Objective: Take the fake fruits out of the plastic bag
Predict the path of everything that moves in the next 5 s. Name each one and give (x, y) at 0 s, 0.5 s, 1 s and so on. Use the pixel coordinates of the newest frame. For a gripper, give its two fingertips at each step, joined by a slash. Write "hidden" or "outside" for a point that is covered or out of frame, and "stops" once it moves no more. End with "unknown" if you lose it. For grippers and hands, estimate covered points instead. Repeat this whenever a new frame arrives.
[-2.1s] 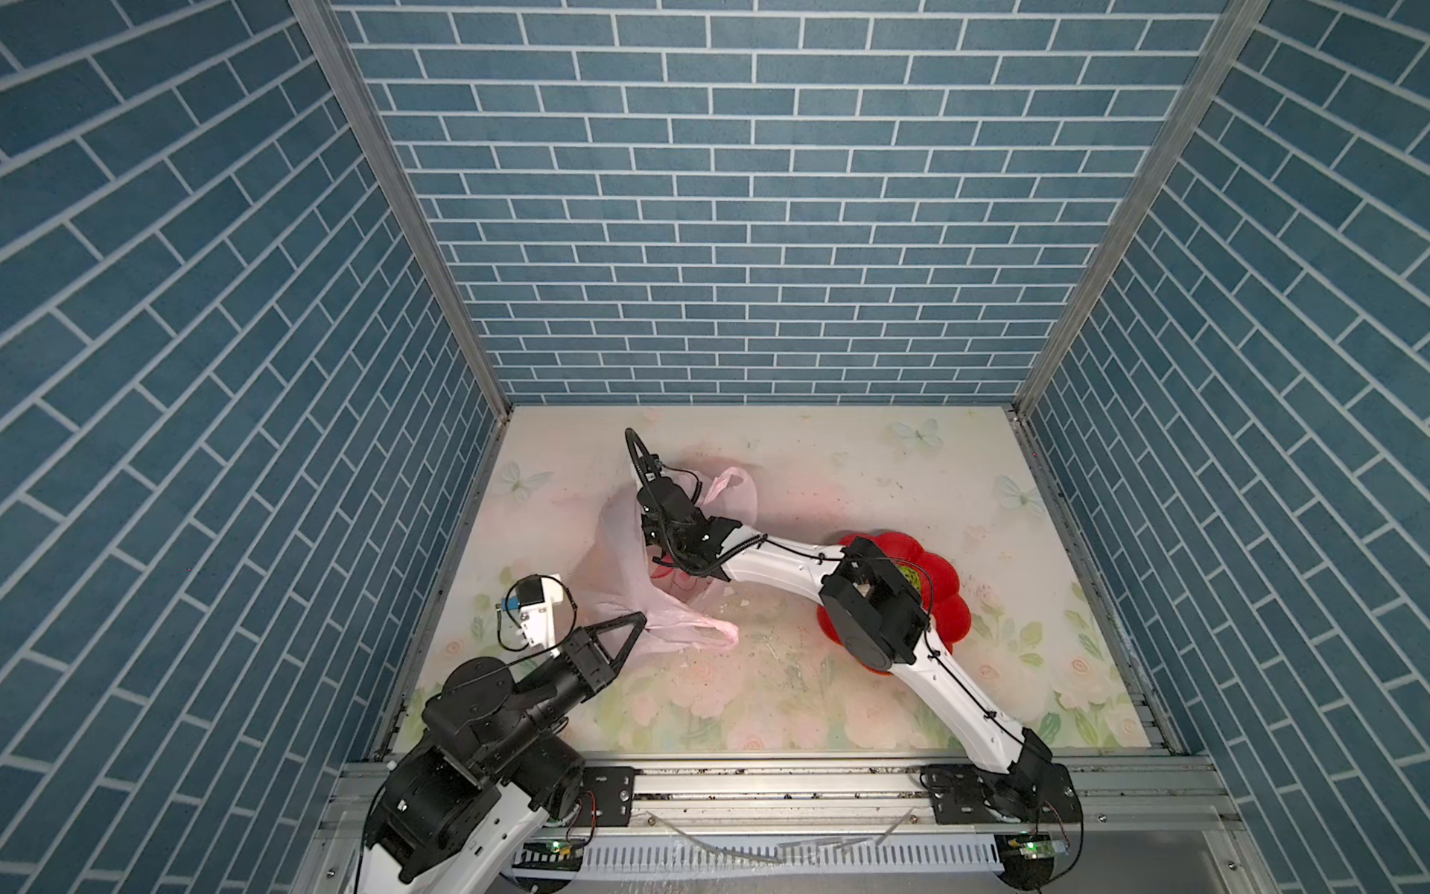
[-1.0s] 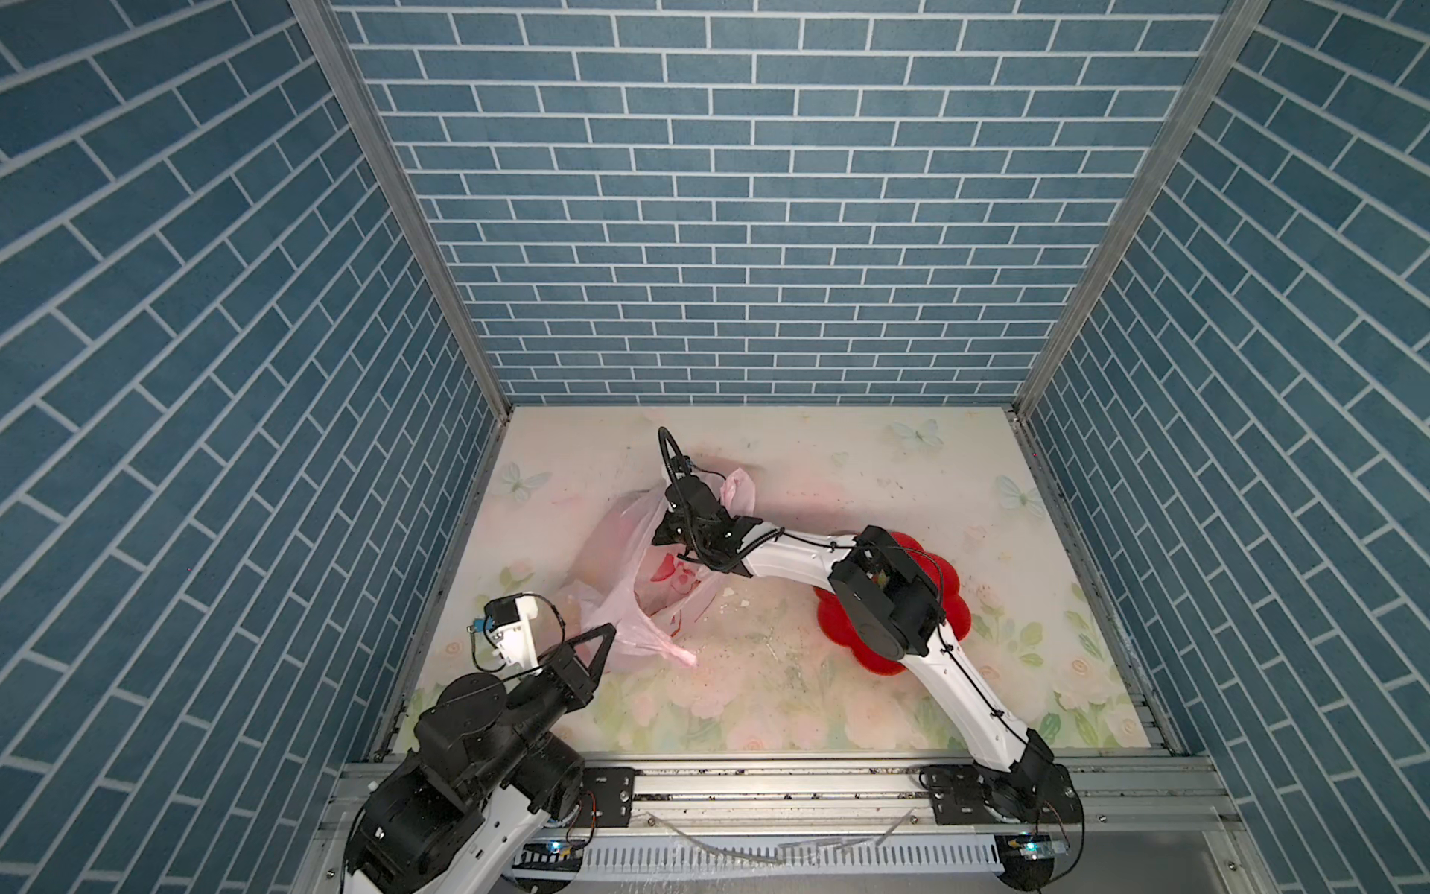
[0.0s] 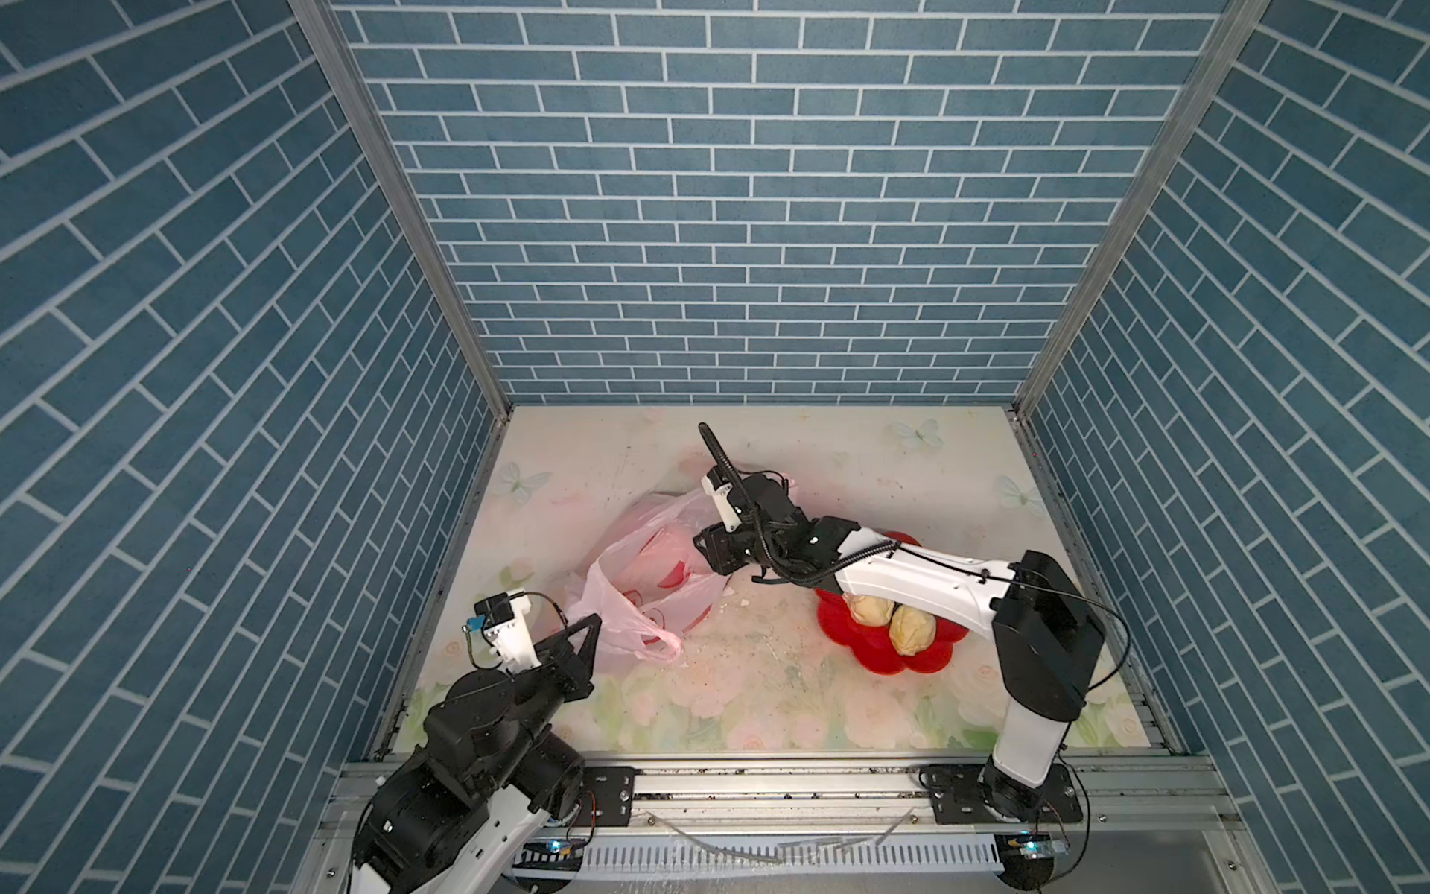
pink plastic bag: (659, 570) (655, 574) (658, 571) (660, 569) (669, 556) (680, 537) (680, 501) (674, 490) (671, 536) (676, 561) (678, 565)
yellow banana: hidden hidden (634, 548) (631, 549) hidden hidden hidden (696, 494) (692, 539) (693, 563) (695, 572)
robot's left gripper: (599, 618)/(599, 618) (596, 619)/(596, 619) (598, 624)/(599, 624) (598, 623)/(598, 623) (612, 559)/(612, 559) (595, 474)/(596, 474) (586, 447)/(586, 447) (590, 491)/(590, 491) (599, 614)/(629, 590) (593, 650)/(628, 617) (603, 656)/(636, 621)
robot's right gripper: (694, 543)/(716, 532) (689, 533)/(711, 492) (661, 534)/(674, 494) (654, 505)/(658, 493) (664, 479)/(665, 478) (665, 421)/(666, 420) (682, 417)/(682, 416) (707, 451)/(708, 451) (715, 544)/(716, 543) (715, 524)/(716, 524) (721, 549)/(722, 548)

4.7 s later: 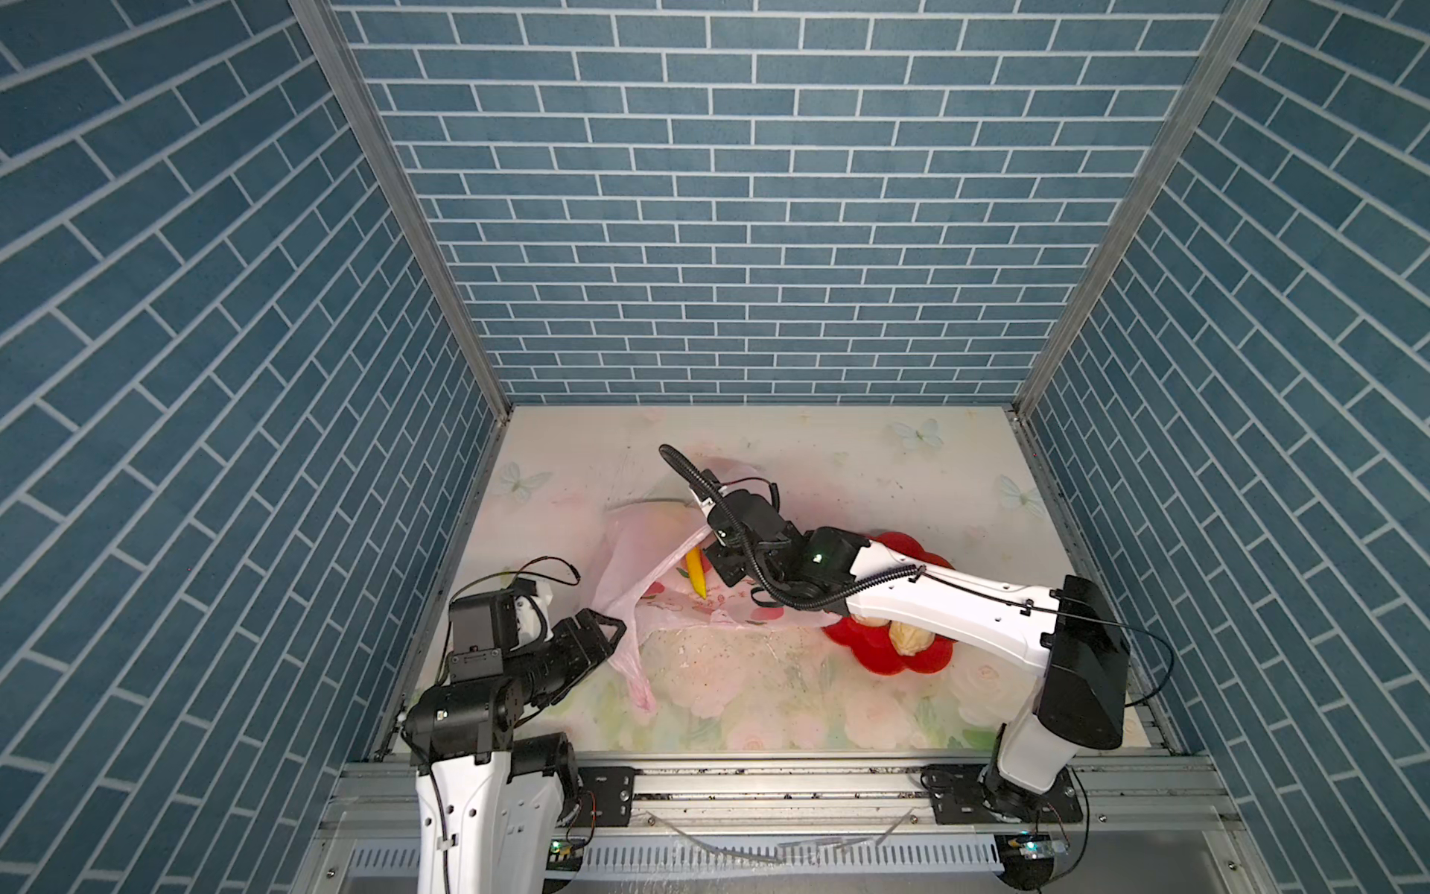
robot's left gripper: (591, 656)/(624, 626) (599, 657)/(636, 623) (587, 650)/(619, 627) (604, 634)/(606, 632) (615, 636)/(615, 636) (623, 631)/(623, 631) (628, 634)/(628, 634) (630, 647)/(630, 646) stops
robot's right gripper: (718, 528)/(718, 527) (721, 550)/(721, 550) (719, 550)/(720, 550) (717, 565)/(742, 541) (726, 585)/(731, 582) (686, 600)/(687, 600) (667, 618)/(667, 617) (693, 619)/(705, 613) (683, 577)/(709, 567) (688, 583)/(711, 575) (695, 582)/(705, 578)

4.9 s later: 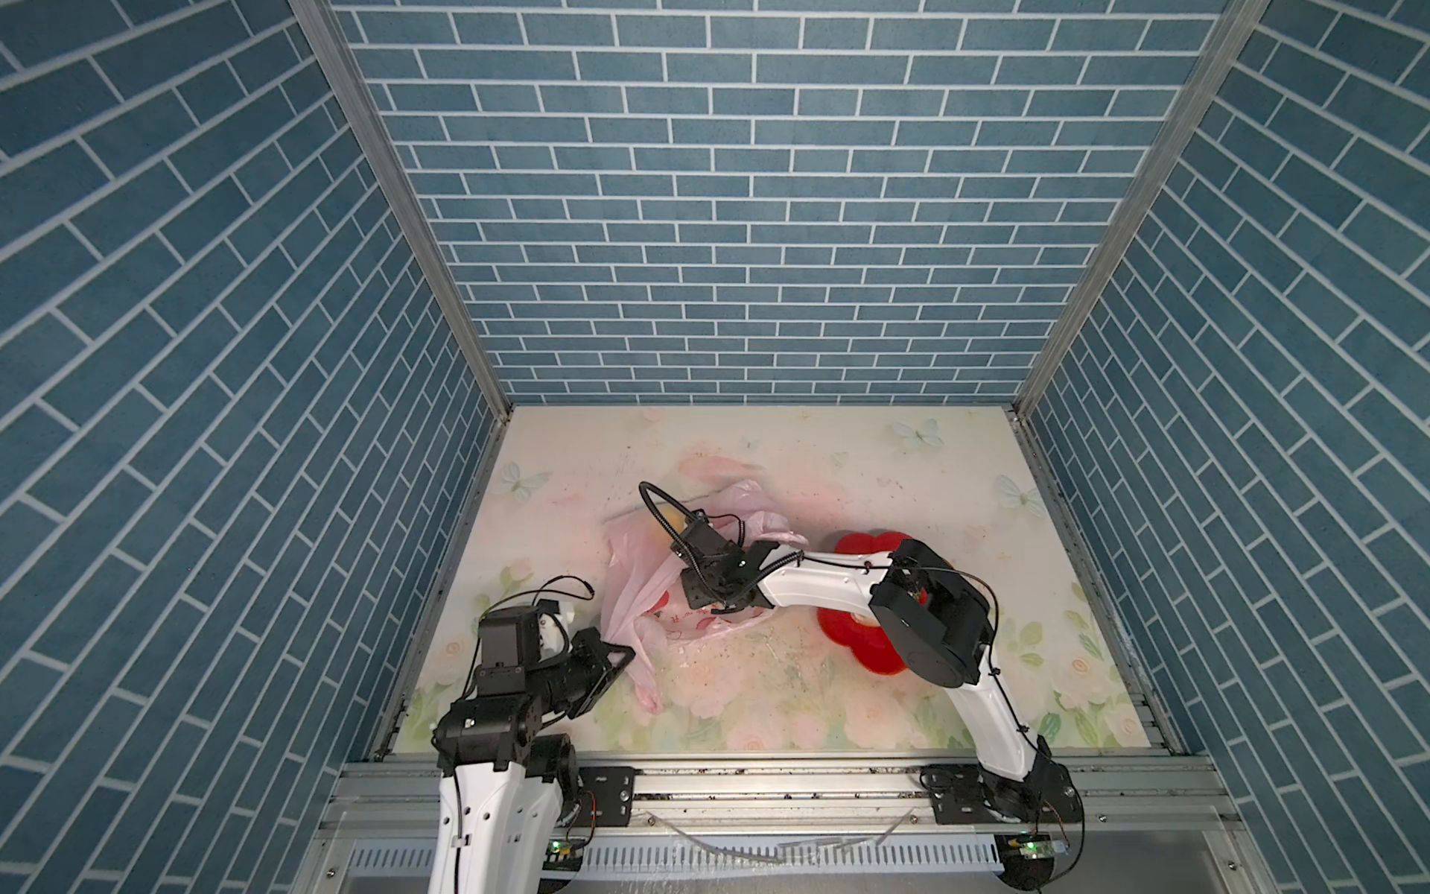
yellow banana: hidden hidden hidden (735, 619) (891, 487) (865, 577) (849, 597) (850, 606) stops
robot's left gripper: (633, 653)/(634, 652) (630, 635)/(630, 635) (623, 619)/(623, 619) (618, 616)/(618, 616) (617, 618)/(617, 618) (615, 620)/(616, 620) (616, 625)/(616, 625) (616, 625)/(616, 625) (617, 623)/(617, 623) (618, 618)/(618, 618) (618, 610)/(618, 609)
robot's right gripper: (695, 581)/(705, 577) (684, 553)/(695, 550) (708, 605)/(719, 600) (754, 653)/(763, 644) (889, 539)/(902, 533) (876, 600)/(889, 596) (852, 616)/(864, 612) (845, 629)/(873, 622) (870, 584)/(899, 577) (726, 619)/(733, 611) (733, 605)/(733, 604)

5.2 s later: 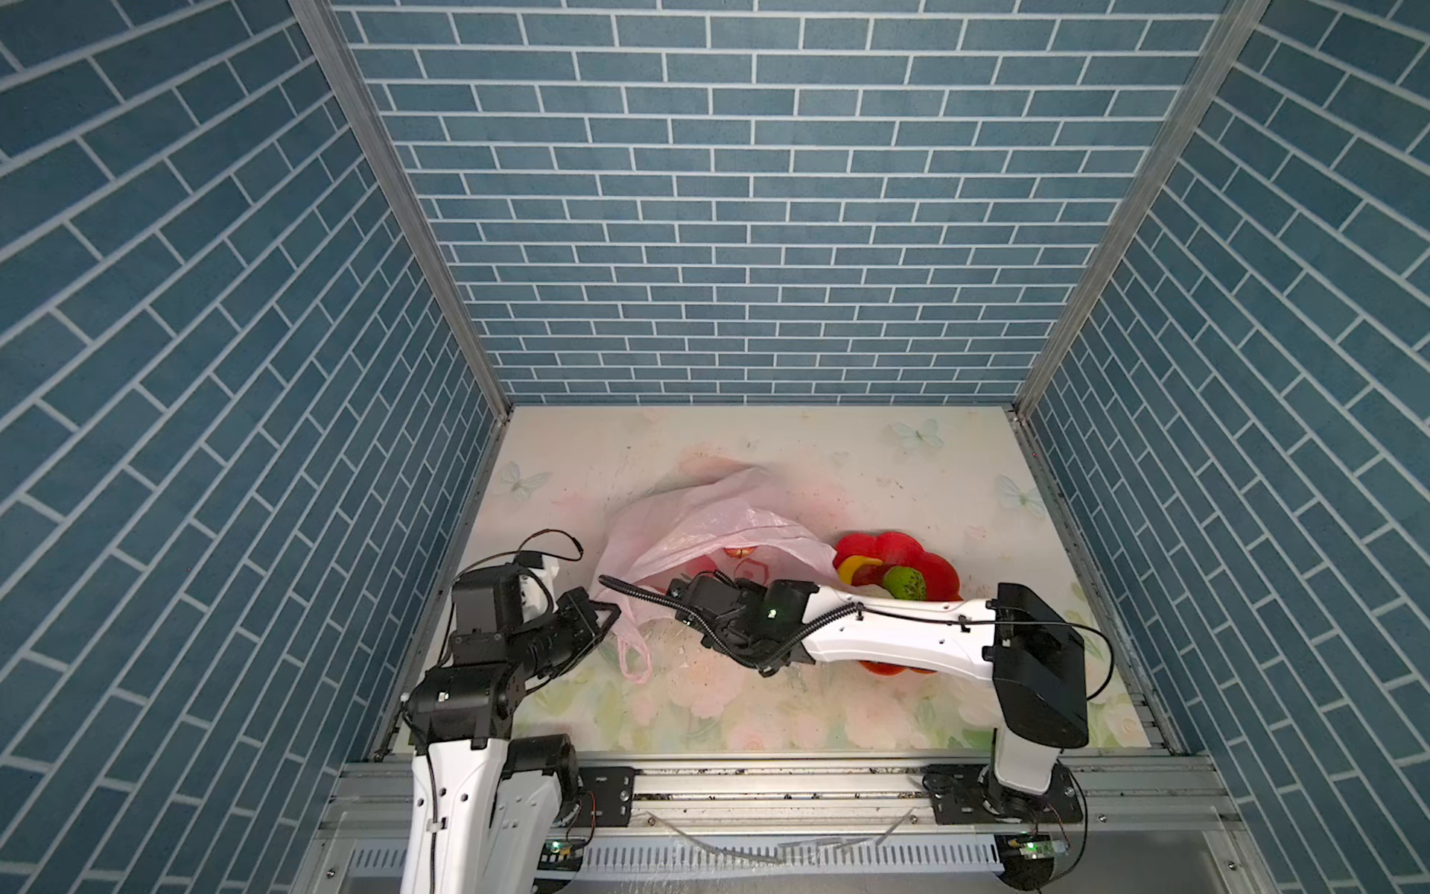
pink plastic bag: (708, 552) (704, 559) (701, 562) (699, 559) (704, 548) (703, 536) (702, 526) stops
red apple: hidden hidden hidden hidden hidden hidden hidden hidden (726, 487) (705, 507) (696, 533)
yellow lemon: hidden hidden (668, 541) (668, 538) (670, 528) (673, 516) (676, 507) (675, 502) (673, 501) (676, 499) hidden
robot's left gripper: (619, 609)/(619, 609) (623, 623)/(623, 623) (632, 640)/(632, 640) (636, 621)/(636, 621) (636, 572)/(636, 572) (638, 555)/(638, 555) (638, 551)/(638, 550) (639, 549)/(639, 549) (642, 552)/(642, 552) (637, 557)/(637, 557) (631, 560)/(631, 560)
robot's right gripper: (739, 607)/(739, 606) (730, 573)/(732, 570) (707, 558)/(726, 541) (702, 543)/(734, 524) (708, 527)/(744, 513) (719, 529)/(753, 517) (724, 525)/(758, 516) (720, 515)/(752, 508) (721, 504)/(745, 499) (704, 528)/(727, 516) (691, 561)/(713, 541)

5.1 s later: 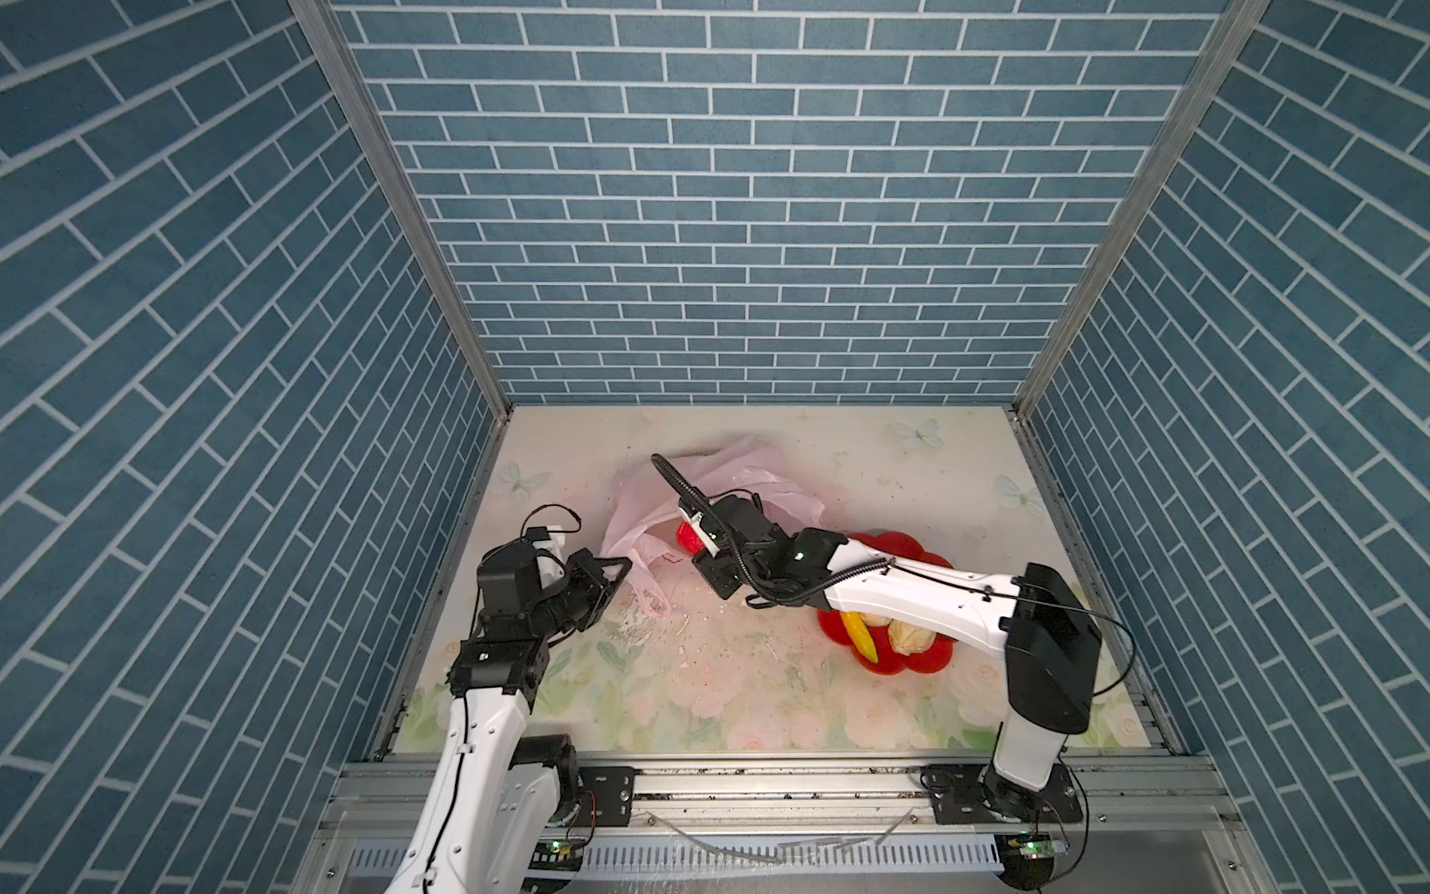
red apple: (695, 536) (825, 538) (912, 534) hidden hidden hidden (894, 550) (894, 550) hidden (894, 550) (894, 550)
robot's left gripper: (630, 561)/(630, 561) (624, 569)/(624, 569) (623, 578)/(623, 578) (623, 580)/(623, 580) (623, 580)/(623, 580) (622, 585)/(625, 581) (613, 591)/(633, 569) (627, 566)/(634, 560) (630, 544)/(630, 544) (632, 549)/(632, 549) (634, 562)/(634, 562)
robot's right gripper: (696, 561)/(719, 540) (821, 567)/(850, 549) (895, 558)/(927, 556) (875, 563)/(903, 560) (872, 570)/(900, 567) (872, 575)/(900, 572) (875, 570)/(910, 567) (877, 565)/(914, 559) (786, 544)/(810, 531) (704, 539)/(714, 535) (693, 569)/(695, 568)

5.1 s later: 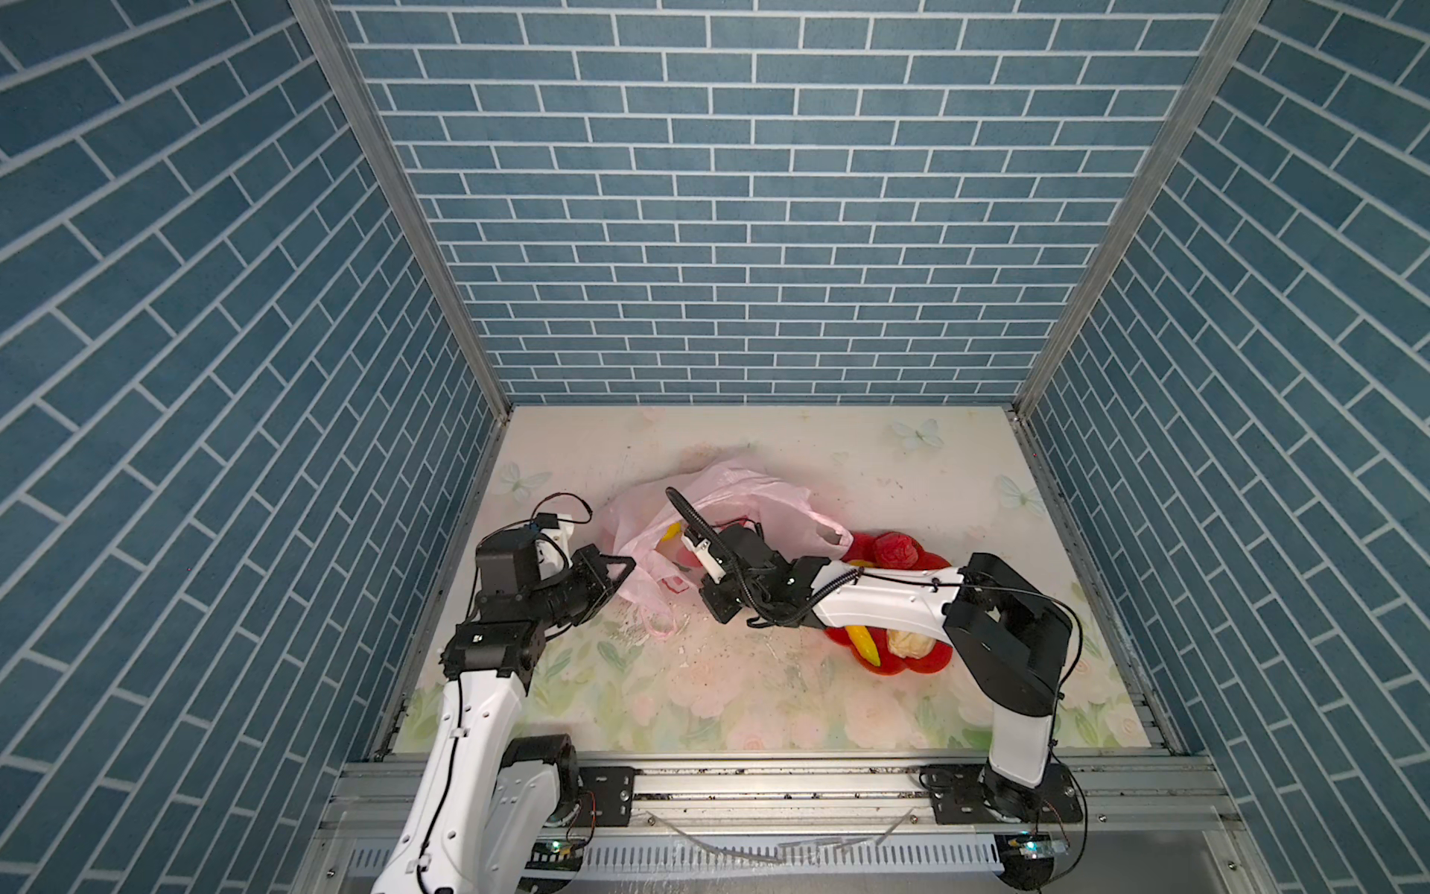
pink plastic bag: (711, 532) (702, 543) (690, 553) (677, 562) (673, 560) (671, 557) (670, 553) (667, 548) (666, 545) (676, 544) (682, 539)
yellow lemon: (668, 530) hidden (666, 539) (662, 543) hidden hidden hidden hidden hidden hidden (670, 563)
robot's left gripper: (633, 561)/(634, 561) (632, 574)/(635, 571) (633, 624)/(633, 624) (632, 649)/(632, 649) (638, 641)/(638, 641) (643, 633)/(643, 633) (647, 629)/(647, 628) (651, 626)/(651, 626) (648, 626)/(648, 626) (632, 624)/(632, 624) (624, 606)/(624, 606)
robot's right gripper: (703, 583)/(704, 582) (703, 595)/(704, 594) (692, 584)/(694, 580) (650, 576)/(673, 556) (632, 572)/(662, 555) (620, 562)/(651, 546) (609, 551)/(641, 537) (601, 534)/(632, 526) (622, 525)/(636, 522) (657, 547)/(672, 544) (663, 569)/(679, 562)

